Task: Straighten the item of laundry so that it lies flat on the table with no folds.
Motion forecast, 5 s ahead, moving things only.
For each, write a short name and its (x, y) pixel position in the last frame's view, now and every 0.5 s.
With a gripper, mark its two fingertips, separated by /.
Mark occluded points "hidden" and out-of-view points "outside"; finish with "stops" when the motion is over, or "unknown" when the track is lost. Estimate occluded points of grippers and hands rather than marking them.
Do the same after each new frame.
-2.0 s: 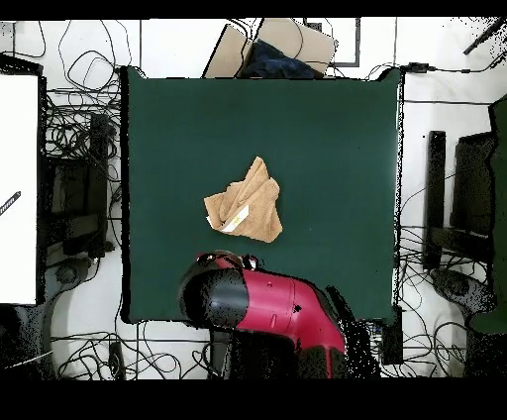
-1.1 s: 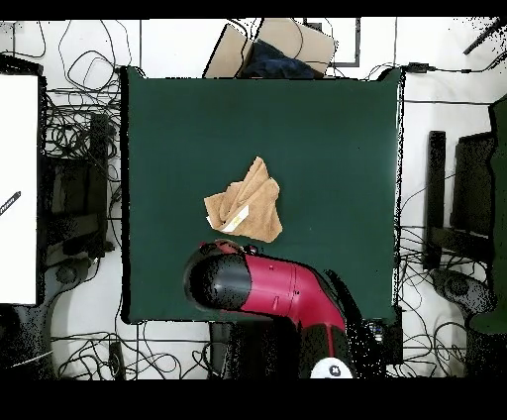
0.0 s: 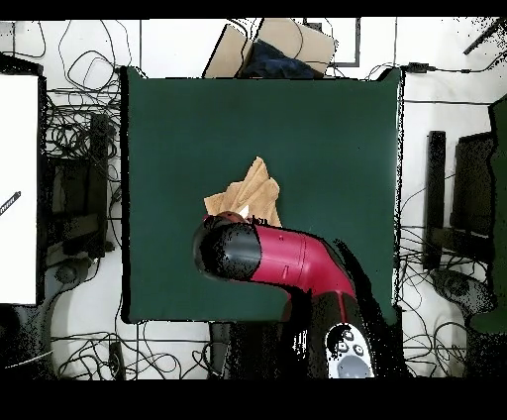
gripper: (225, 222)/(243, 222) (227, 210)/(245, 211) (226, 197)/(244, 197) (227, 193)/(245, 193) (234, 190)/(252, 190) (255, 185)/(273, 185) (260, 192)/(276, 192) (252, 199)/(268, 199) (250, 204)/(265, 204) (250, 202)/(266, 202) (249, 194)/(266, 194)

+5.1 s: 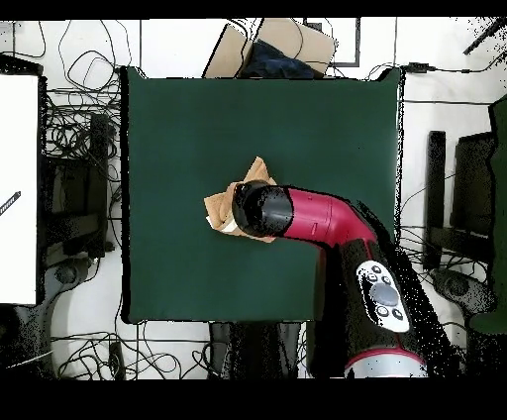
gripper: (249, 192)/(266, 192) (252, 180)/(268, 180) (253, 167)/(269, 167) (246, 149)/(263, 149) (241, 147)/(257, 147) (240, 154)/(256, 154) (242, 161)/(258, 161) (243, 167)/(259, 167) (246, 174)/(261, 175) (244, 184)/(258, 185) (243, 183)/(258, 184)

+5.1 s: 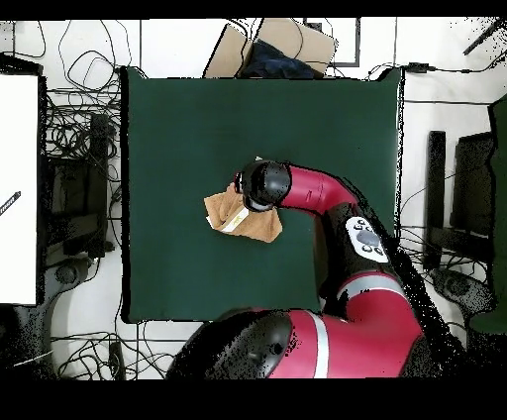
gripper: (243, 183)/(257, 184) (245, 178)/(259, 179) (247, 174)/(262, 174) (251, 172)/(266, 172) (253, 176)/(268, 177) (250, 183)/(264, 184) (248, 186)/(262, 187) (248, 186)/(262, 187) (246, 186)/(261, 186) (236, 187)/(251, 186) (234, 185)/(249, 184)

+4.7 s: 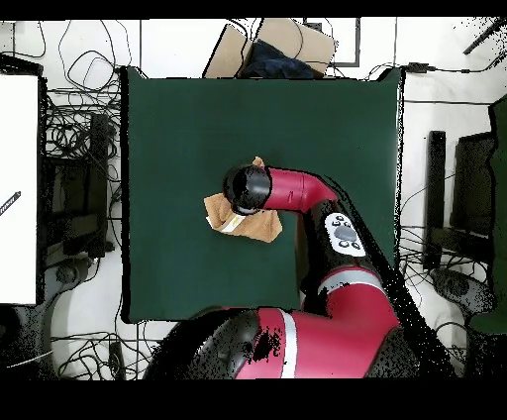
gripper: (233, 186)/(248, 186) (237, 182)/(252, 181) (242, 178)/(257, 178) (250, 178)/(266, 179) (261, 182)/(276, 182) (258, 189)/(272, 190) (254, 193)/(268, 194) (252, 191)/(266, 191) stops

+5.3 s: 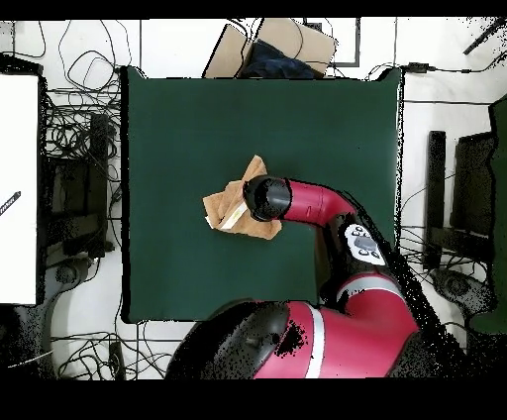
tan towel with white label: (245, 203) (245, 203) (245, 202) (245, 203) (244, 202) (242, 199) (238, 196) (225, 194) (193, 204) (184, 205) (204, 198)
gripper: (252, 188)/(265, 189) (258, 187)/(260, 187) (258, 187)/(260, 187) (258, 189)/(260, 189) (253, 191)/(254, 191) (250, 194)/(251, 194) (245, 189)/(247, 189) (233, 194)/(234, 194) (181, 197)/(183, 197) (175, 187)/(177, 187) (193, 185)/(195, 185)

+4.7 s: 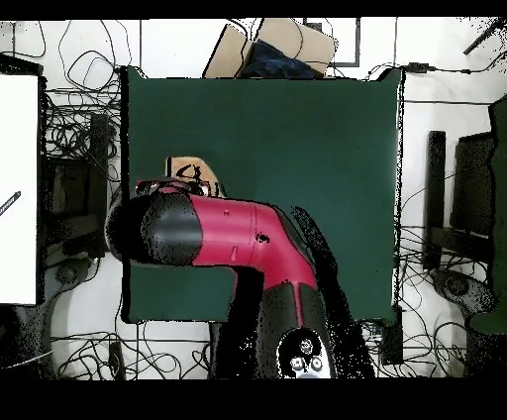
tan towel with white label: (188, 202) (211, 196) (232, 194) (248, 198) (251, 199) (253, 198) (257, 196) (269, 193) (281, 188) (290, 184) (294, 185)
gripper: (180, 185)/(182, 185) (203, 184)/(205, 185) (232, 189)/(234, 189) (243, 193)/(245, 194) (246, 193)/(247, 193) (263, 189)/(265, 189) (286, 177)/(287, 177) (308, 165)/(309, 165) (322, 158)/(324, 158) (329, 150)/(331, 150) (320, 150)/(337, 149)

